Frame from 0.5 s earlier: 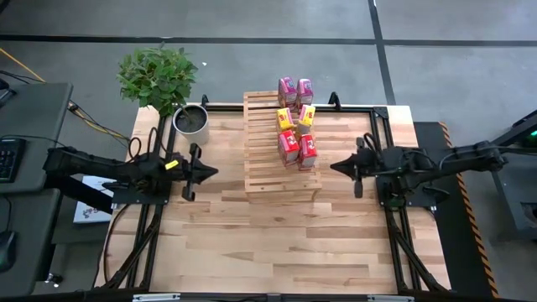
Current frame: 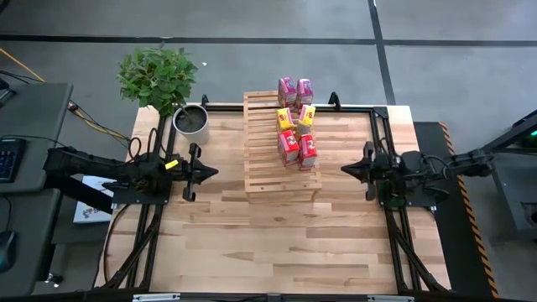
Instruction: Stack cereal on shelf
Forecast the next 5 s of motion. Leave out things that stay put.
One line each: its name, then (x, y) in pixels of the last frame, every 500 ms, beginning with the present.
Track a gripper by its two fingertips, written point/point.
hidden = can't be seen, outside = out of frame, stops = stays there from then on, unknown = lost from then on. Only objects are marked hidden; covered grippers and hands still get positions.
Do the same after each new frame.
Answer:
robot's left gripper: (218, 172)/(218, 172) (219, 173)/(219, 173) (219, 172)/(219, 172) (217, 184)/(217, 184) (217, 184)/(217, 184) (217, 184)/(217, 184) (217, 183)/(217, 183) (211, 175)/(211, 175) (211, 179)/(211, 179) stops
robot's right gripper: (340, 169)/(340, 169) (339, 177)/(339, 177) (338, 180)/(338, 180) (338, 180)/(338, 180) (338, 180)/(338, 180) (338, 180)/(338, 180) (337, 174)/(337, 174) stops

